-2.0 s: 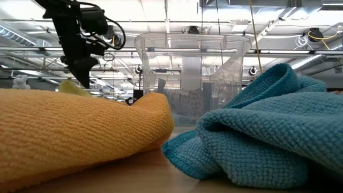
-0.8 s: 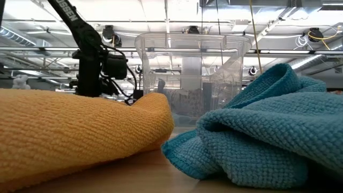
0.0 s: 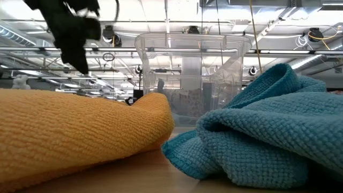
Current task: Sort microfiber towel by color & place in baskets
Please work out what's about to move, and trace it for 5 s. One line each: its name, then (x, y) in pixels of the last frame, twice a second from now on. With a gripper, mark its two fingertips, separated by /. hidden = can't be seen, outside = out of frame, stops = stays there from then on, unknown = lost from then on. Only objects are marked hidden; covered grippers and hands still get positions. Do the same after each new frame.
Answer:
yellow microfiber towel: hidden hidden hidden hidden hidden (29, 53) (74, 27) (97, 8) (99, 6) (111, 3) (120, 3)
robot's left gripper: (86, 74)/(86, 71) (2, 45)/outside outside outside outside (15, 63)/(12, 63) outside outside outside outside outside

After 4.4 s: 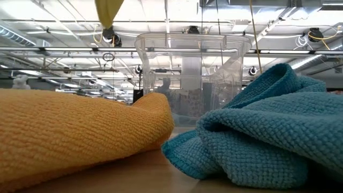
yellow microfiber towel: (109, 3) (118, 3) (128, 3) (153, 2) (175, 1) hidden hidden hidden hidden hidden (92, 45)
robot's left gripper: outside outside outside outside outside outside outside outside outside outside (93, 36)/(93, 36)

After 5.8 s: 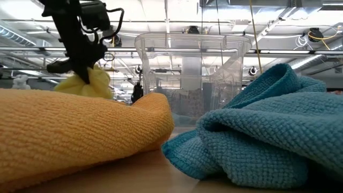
yellow microfiber towel: (86, 88) (85, 94) (86, 94) (86, 93) (87, 92) (87, 92) (86, 94) hidden (87, 101) hidden hidden
robot's left gripper: (92, 82)/(90, 83) (89, 93)/(87, 95) (94, 85)/(86, 92) (92, 80)/(85, 90) (93, 69)/(92, 76) (105, 58)/(106, 59) (98, 75)/(98, 75) (91, 107)/(91, 107) (93, 115)/(93, 115) (101, 88)/(101, 88) (106, 119)/(106, 119)

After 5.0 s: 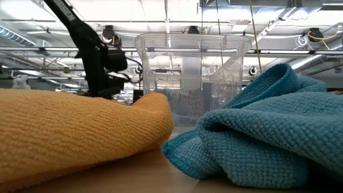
robot's left gripper: (106, 119)/(106, 119) (104, 97)/(104, 97) (91, 83)/(91, 83) (95, 101)/(95, 101) (91, 105)/(91, 105) (91, 108)/(91, 108) (101, 80)/(101, 80) (105, 105)/(105, 105) (106, 87)/(106, 87) (99, 100)/(100, 100) (105, 91)/(105, 91)

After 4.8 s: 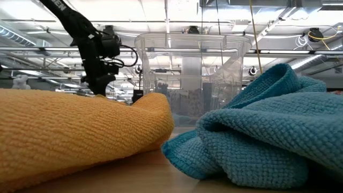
orange microfiber towel: hidden hidden hidden hidden hidden hidden (99, 90) (86, 29) (94, 13) (87, 2) (77, 1)
robot's left gripper: (104, 101)/(104, 101) (113, 71)/(114, 71) (128, 69)/(128, 69) (110, 89)/(112, 87) (102, 116)/(104, 120) (103, 125)/(103, 127) (112, 78)/(112, 78) (87, 6)/(85, 4) outside outside outside
robot's right gripper: outside outside outside/(218, 4) outside/(207, 11) (196, 2)/(209, 18) outside/(215, 3) outside outside outside outside outside

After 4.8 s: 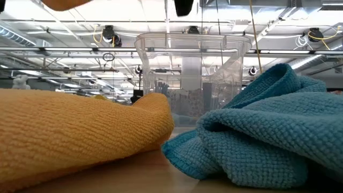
orange microfiber towel: (69, 1) (88, 2) (103, 2) (106, 2) (122, 3) (158, 4) (194, 6) (217, 11) (229, 29) (243, 55) (254, 78)
robot's left gripper: outside outside outside outside outside outside outside (141, 8)/(147, 8) (151, 13)/(151, 7) stops
robot's right gripper: outside outside outside outside outside outside outside outside (232, 27)/(233, 27) (245, 61)/(245, 61) (259, 77)/(260, 76)

